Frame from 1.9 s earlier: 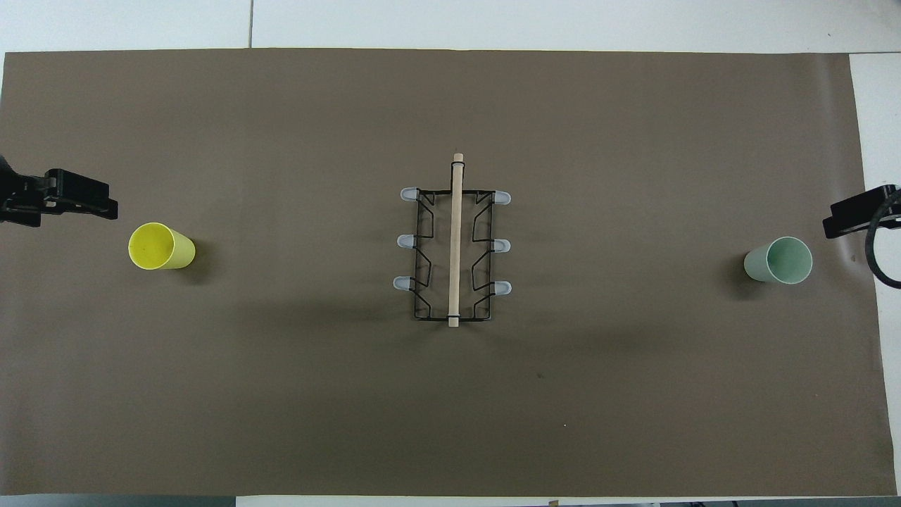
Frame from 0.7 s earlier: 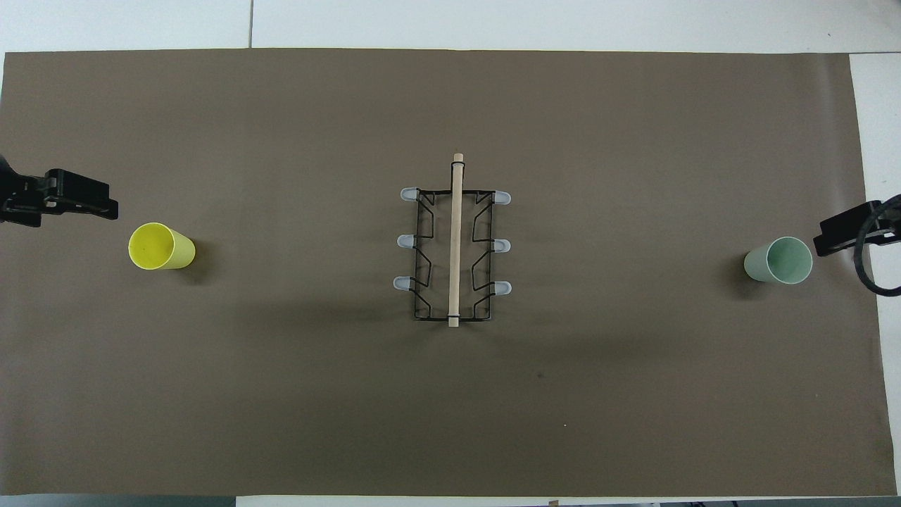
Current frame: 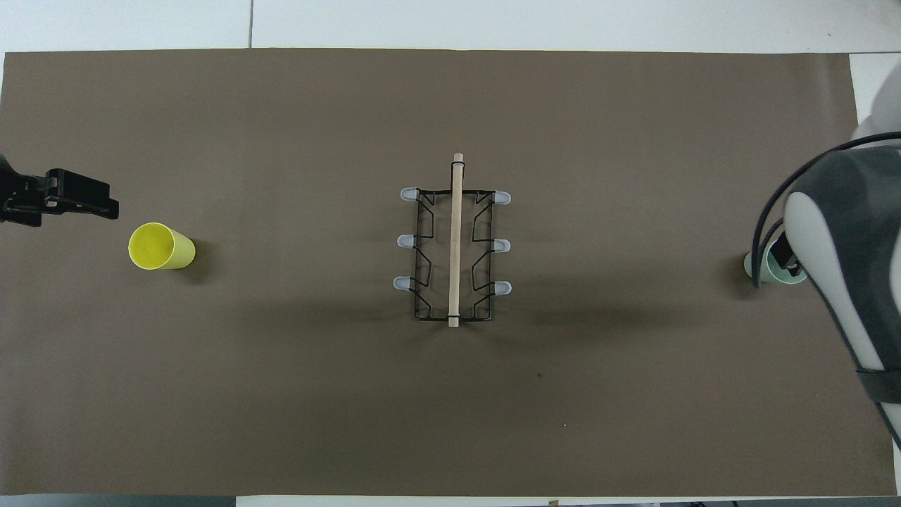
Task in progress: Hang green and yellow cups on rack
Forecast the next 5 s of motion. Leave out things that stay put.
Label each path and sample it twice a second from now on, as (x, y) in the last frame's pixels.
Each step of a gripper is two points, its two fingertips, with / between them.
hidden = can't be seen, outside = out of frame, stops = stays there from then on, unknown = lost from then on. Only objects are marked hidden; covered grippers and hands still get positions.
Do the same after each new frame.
yellow cup: (162, 246) (162, 246) (162, 246) (162, 246) (162, 246) (162, 246) (162, 246) (163, 244) (166, 226) (173, 207) (232, 209)
green cup: (779, 261) (779, 261) (779, 261) (779, 261) (779, 261) (780, 261) (786, 260) (804, 248) hidden hidden (721, 258)
robot's left gripper: (109, 209)/(36, 217) (108, 213)/(35, 221) (65, 230)/outside (75, 198)/(46, 255) (86, 196)/(84, 251) (113, 216)/(129, 261) (138, 231)/(153, 276) (166, 222)/(178, 269) (187, 219)/(196, 250) (159, 186)/(168, 220) (226, 176)/(220, 213)
robot's right gripper: (872, 248)/(797, 269) (782, 229)/(737, 273) (734, 222)/(726, 276) (725, 230)/(733, 282) (733, 235)/(748, 283) (762, 235)/(777, 283) (777, 239)/(788, 281) (799, 223)/(802, 260) (842, 235)/(826, 272) (800, 243)/(773, 274) (770, 238)/(740, 267)

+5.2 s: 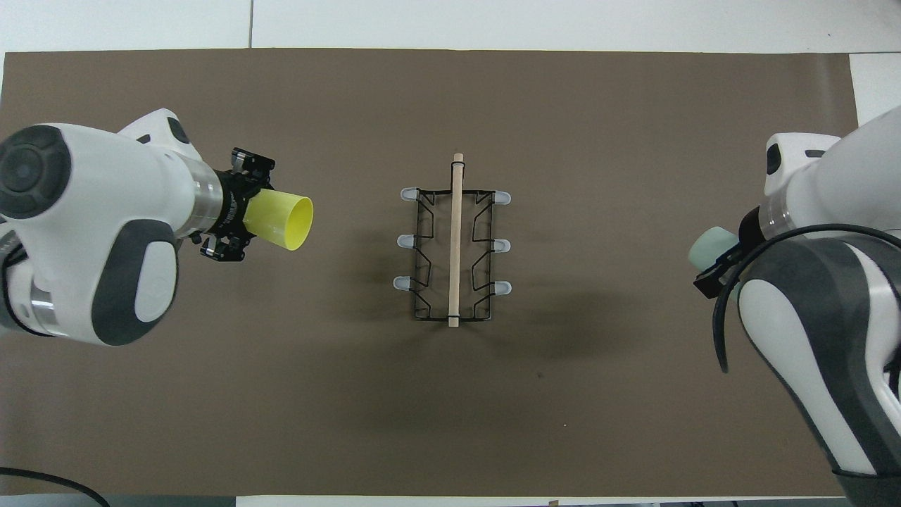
yellow cup: (277, 218) hidden hidden (391, 284) hidden (411, 286) stops
green cup: (721, 258) (705, 263) (668, 266) (613, 279) (552, 284) (525, 278) (504, 277) (496, 286) stops
robot's left gripper: (272, 190)/(260, 225) (333, 225)/(317, 259) (361, 244)/(343, 276) (384, 255)/(364, 286) (391, 241)/(359, 291) (329, 219)/(278, 258) (248, 208)/(186, 227) (148, 207)/(79, 216) (108, 227)/(34, 232) (109, 235)/(36, 238) (110, 224)/(36, 227)
robot's right gripper: (736, 251)/(706, 279) (695, 254)/(674, 280) (669, 248)/(664, 275) (608, 259)/(601, 292) (536, 263)/(524, 296) (517, 259)/(502, 291) (496, 255)/(480, 285) (491, 266)/(474, 297) (488, 273)/(472, 302) (515, 251)/(494, 294) (598, 235)/(586, 279)

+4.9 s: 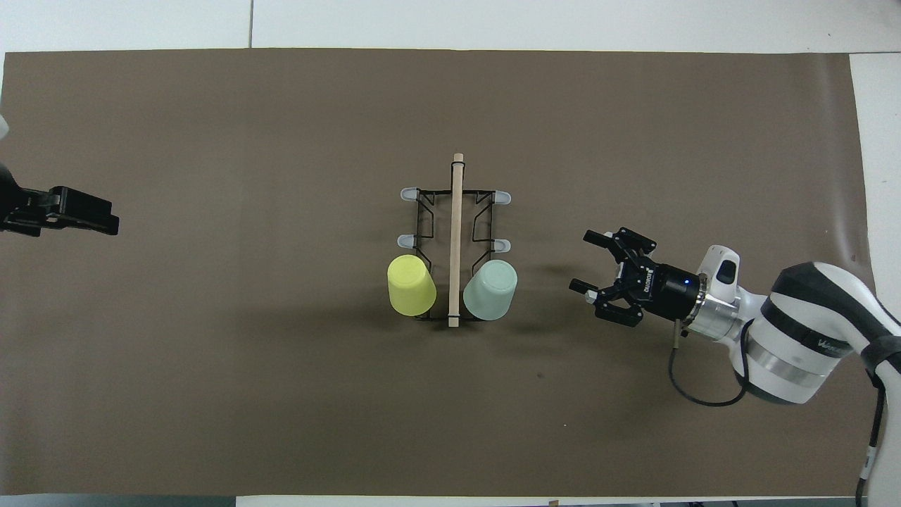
robot's right gripper: (589, 237)/(576, 281) (667, 205)/(661, 247) (755, 204)/(740, 244) (780, 196)/(737, 225) (850, 231)/(784, 258) (874, 251)/(798, 254) (891, 249)/(814, 250) (897, 240)/(820, 243) outside/(826, 220) stops

